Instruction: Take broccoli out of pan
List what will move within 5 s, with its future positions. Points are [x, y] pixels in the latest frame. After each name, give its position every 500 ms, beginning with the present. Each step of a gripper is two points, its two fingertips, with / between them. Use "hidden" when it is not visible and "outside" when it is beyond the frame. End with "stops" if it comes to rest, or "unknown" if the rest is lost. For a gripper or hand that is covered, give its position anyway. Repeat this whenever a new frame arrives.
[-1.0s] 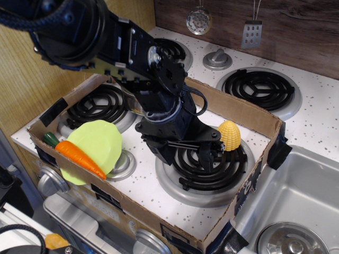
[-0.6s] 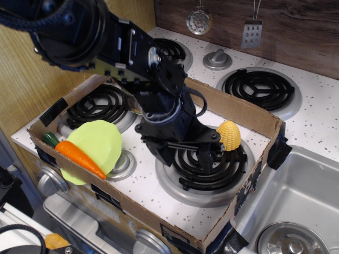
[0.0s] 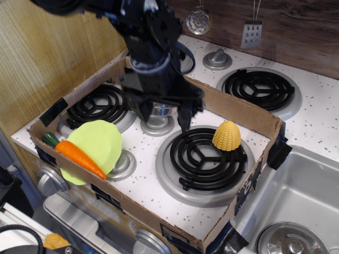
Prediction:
green toy broccoli: hidden [161, 95] [161, 95] [161, 96] [160, 96] [160, 94] [159, 83] [150, 64] [158, 105] [172, 153] [185, 161]
black robot gripper: [145, 122]/[185, 132] [141, 70]/[176, 82] [140, 75]/[173, 86] [140, 84]/[171, 93] [140, 94]/[169, 101] [140, 99]/[166, 105] [143, 85]/[164, 91] [134, 67]/[158, 74] [141, 112]/[171, 117] [156, 162]/[187, 163] [168, 157]/[201, 160]

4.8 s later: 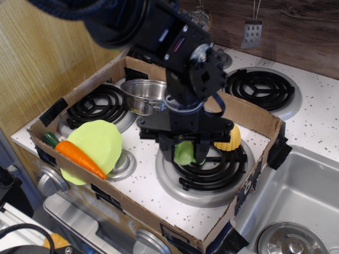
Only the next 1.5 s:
green toy broccoli: [186, 153] [185, 173] [183, 194] [182, 214]
black robot gripper: [169, 161]/[200, 164] [167, 150]/[203, 154] [164, 139]/[206, 144] [161, 127]/[210, 135]

